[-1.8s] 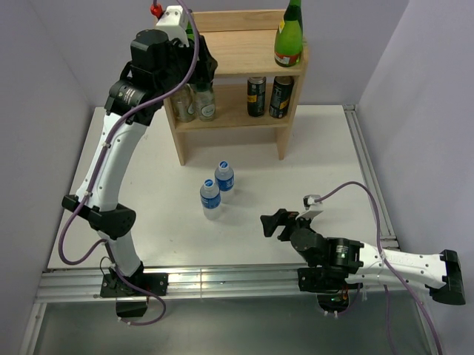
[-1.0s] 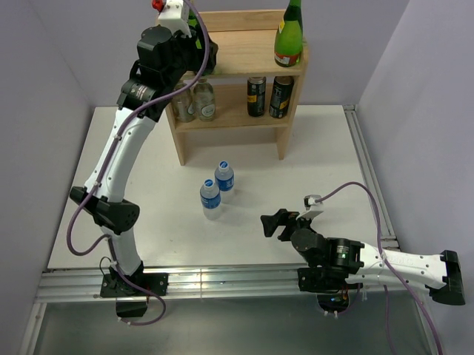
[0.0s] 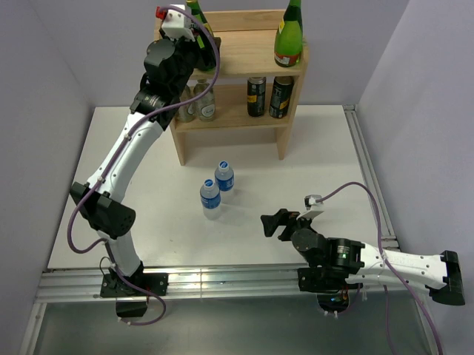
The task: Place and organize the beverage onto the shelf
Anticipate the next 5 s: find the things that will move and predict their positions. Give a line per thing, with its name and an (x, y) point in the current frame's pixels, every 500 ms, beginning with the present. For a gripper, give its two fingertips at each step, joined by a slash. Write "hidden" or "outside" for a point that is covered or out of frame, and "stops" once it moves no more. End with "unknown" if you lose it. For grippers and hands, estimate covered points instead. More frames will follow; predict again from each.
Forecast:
green glass bottle: (202, 38) (209, 38) (212, 38) (217, 37) (230, 36) (246, 35) (247, 36) (247, 37) (245, 38) (241, 40) (239, 41)
robot's left gripper: (196, 39)/(219, 40) (203, 47)/(228, 50) (206, 51)/(232, 55) (215, 49)/(240, 53) (231, 46)/(255, 53) (247, 45)/(270, 54) (249, 46)/(272, 57) (243, 52)/(267, 63) (236, 54)/(260, 64) (228, 57)/(252, 67) (226, 58)/(249, 67)

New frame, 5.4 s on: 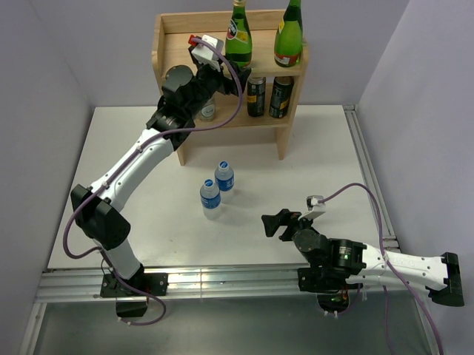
green glass bottle: (238, 41) (238, 41) (238, 41) (245, 40) (249, 40) (251, 40) (251, 40) (255, 39) (263, 37) (262, 33) (262, 33)
robot's left gripper: (224, 59)/(249, 70) (217, 67)/(242, 77) (212, 69)/(229, 74) (218, 61)/(229, 64) (226, 55)/(237, 57) (224, 53)/(231, 54) (225, 64)/(225, 64) (239, 66)/(239, 66) (250, 63)/(250, 63) (234, 55)/(261, 63) (203, 69)/(232, 75)

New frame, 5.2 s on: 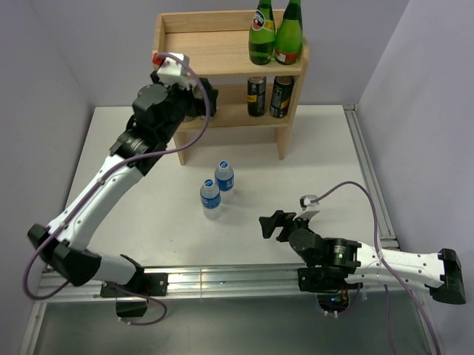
blue-label water bottle: (224, 181) (224, 181) (224, 181) (224, 179) (224, 177) (226, 174) (229, 170) (216, 132) (205, 59) (212, 33) (220, 29)
blue-label water bottle: (210, 200) (210, 200) (210, 200) (209, 199) (205, 198) (199, 195) (191, 189) (183, 190) (178, 192) (179, 197) (183, 196)
robot's left gripper: (186, 86)/(216, 91) (148, 162)/(177, 163) (156, 189)/(181, 187) (184, 208)/(208, 206) (185, 211)/(209, 207) (192, 202)/(216, 199) (192, 194)/(204, 191) (184, 200)/(197, 197) (179, 202)/(193, 199) (181, 210)/(194, 208) (185, 208)/(198, 206)
robot's right gripper: (260, 218)/(282, 217) (219, 207)/(243, 199) (225, 191)/(249, 188) (220, 190)/(243, 187) (215, 183)/(238, 180) (213, 182)/(234, 178) (218, 177)/(231, 174) (194, 136)/(210, 132) (188, 46)/(210, 44) (206, 45)/(225, 41) (210, 41)/(229, 38)

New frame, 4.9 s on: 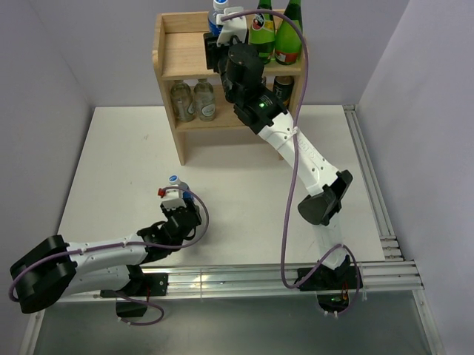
blue-label water bottle: (220, 29) (218, 29) (212, 28) (219, 19) (219, 22) (217, 23) (209, 24) (199, 26) stops
blue-label water bottle: (182, 196) (184, 195) (184, 195) (186, 195) (186, 195) (185, 195) (185, 195) (183, 195) (182, 195) (180, 196) (182, 173)
robot's left gripper: (184, 208)/(197, 206) (186, 207)/(199, 205) (186, 207)/(199, 205) (188, 206)/(200, 204) (188, 206)/(201, 203) (186, 206)/(199, 204) (186, 206)/(199, 204) (185, 207)/(198, 204) (184, 207)/(197, 205) (183, 207)/(196, 204) (182, 189)/(197, 189)
robot's right gripper: (211, 42)/(230, 39) (205, 38)/(232, 35) (199, 42)/(228, 39) (204, 41)/(227, 38) (206, 39)/(228, 38) (204, 40)/(226, 38) (194, 43)/(216, 41) (179, 47)/(210, 44) (185, 49)/(216, 46) (196, 66)/(227, 64) (211, 122)/(240, 120)

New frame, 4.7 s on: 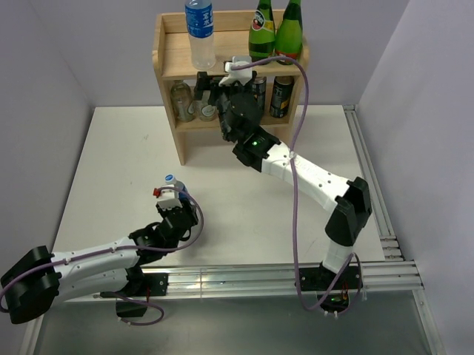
blue-label water bottle: (179, 196) (184, 147) (188, 76) (176, 37) (170, 27) stops
robot's left gripper: (181, 207)/(194, 205) (181, 157)/(197, 157) (178, 90)/(197, 91) (165, 43)/(186, 45) (161, 41)/(181, 42) (163, 44)/(181, 44) (159, 38)/(185, 38) (157, 39)/(184, 38) (146, 46)/(180, 44) (155, 111)/(187, 111) (133, 155)/(162, 153)
robot's right gripper: (200, 74)/(231, 73) (224, 143)/(253, 142) (254, 190)/(279, 192) (259, 204)/(283, 206) (260, 208)/(283, 210) (260, 210)/(283, 212) (260, 210)/(283, 213) (261, 211)/(284, 214) (260, 214)/(282, 217) (258, 216)/(282, 217) (284, 156)/(312, 157)

